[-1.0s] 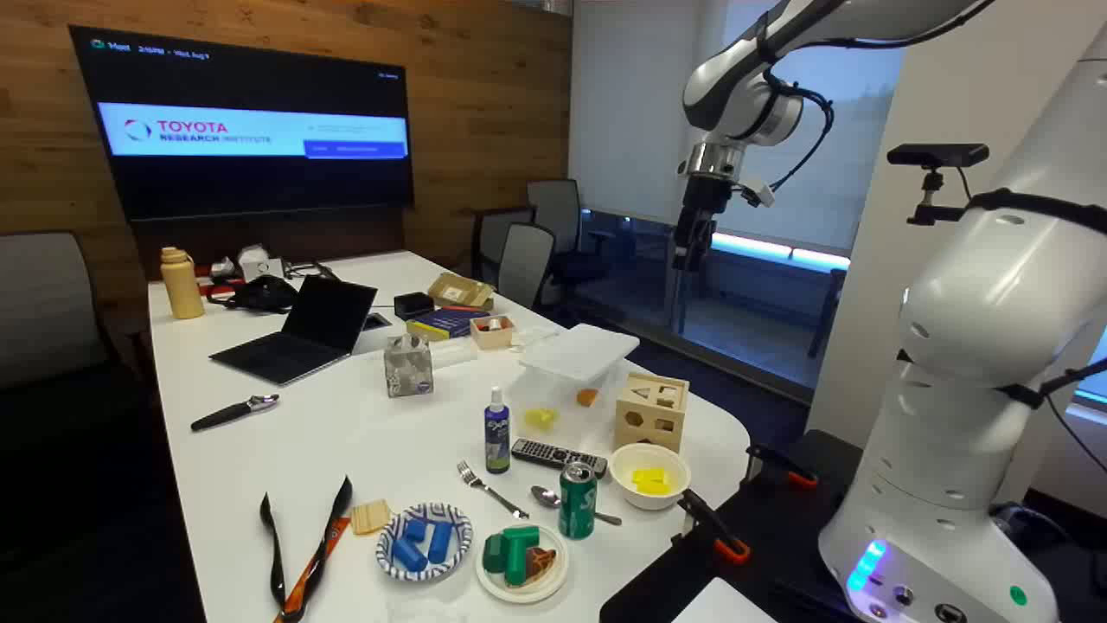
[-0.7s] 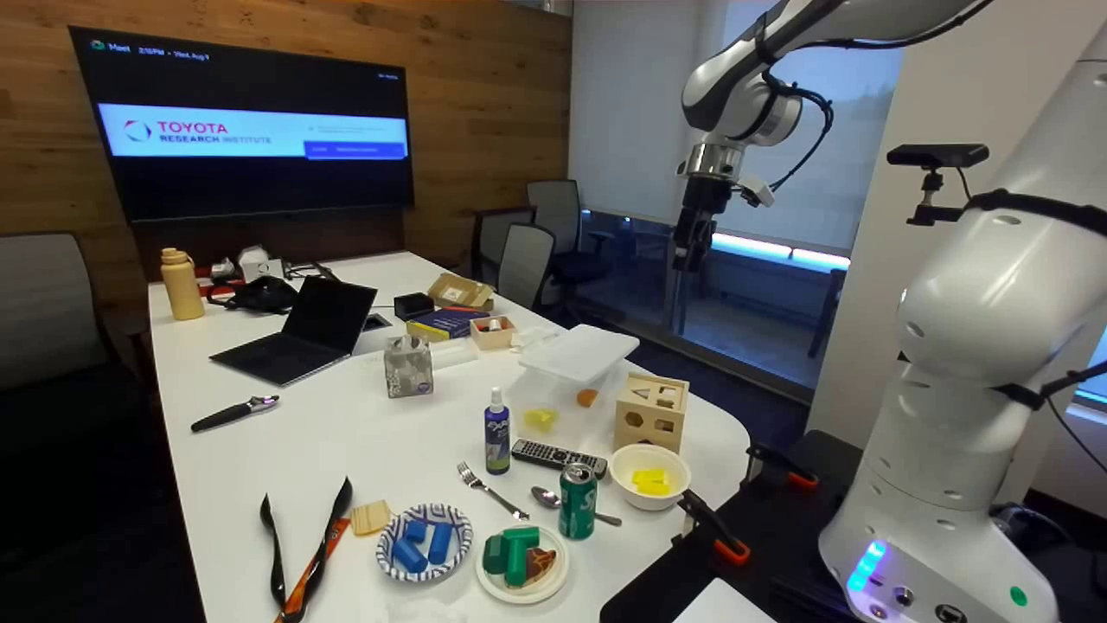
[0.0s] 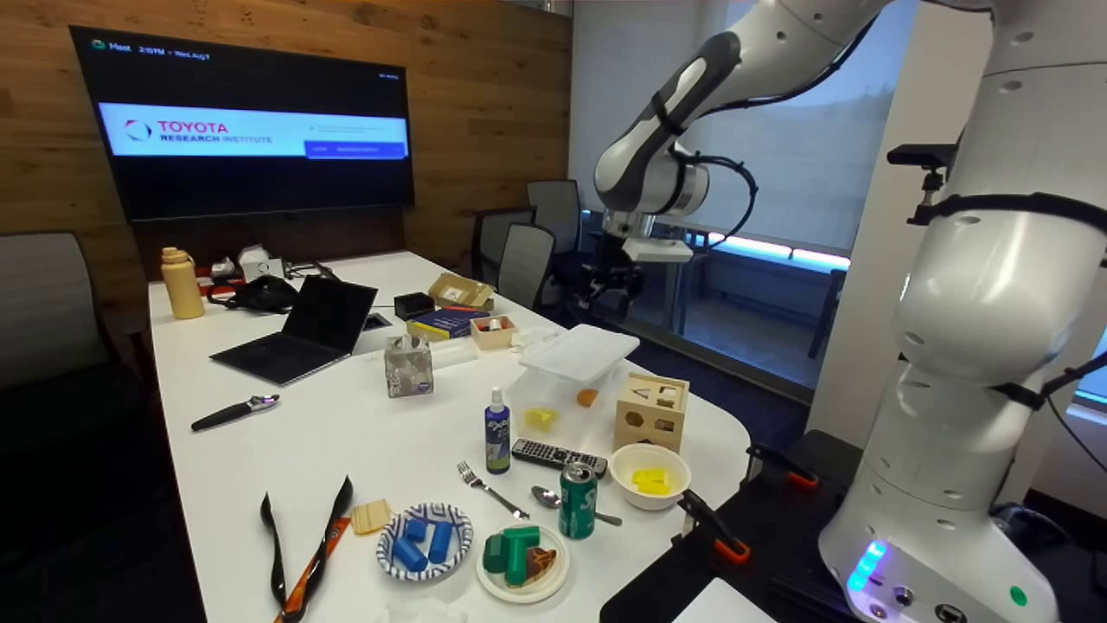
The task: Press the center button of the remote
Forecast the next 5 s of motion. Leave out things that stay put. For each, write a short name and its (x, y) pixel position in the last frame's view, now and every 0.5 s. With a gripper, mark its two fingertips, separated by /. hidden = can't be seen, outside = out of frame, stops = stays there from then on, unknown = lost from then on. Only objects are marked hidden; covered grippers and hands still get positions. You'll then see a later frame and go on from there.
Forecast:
gripper: (620, 316)/(587, 319) (612, 373)/(573, 379) (601, 389)/(558, 394) (596, 409)/(553, 412) (582, 429)/(553, 431) (561, 442)/(556, 442) (553, 450)/(552, 450) stops

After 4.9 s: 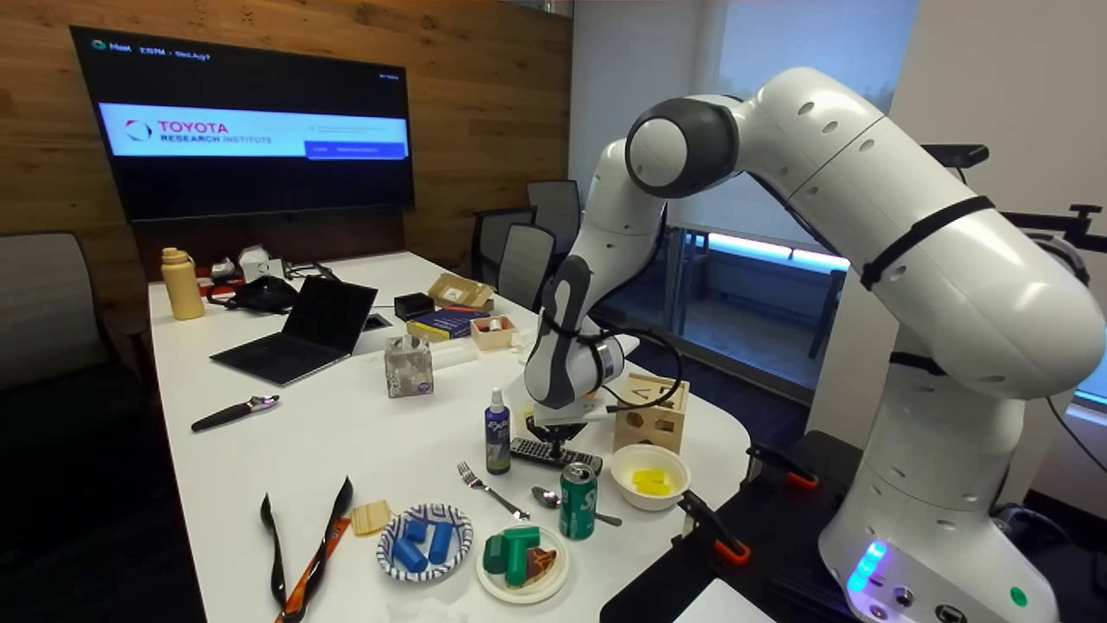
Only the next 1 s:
gripper: (556, 451)/(556, 451) (557, 451)/(556, 451) (554, 413)/(553, 413)

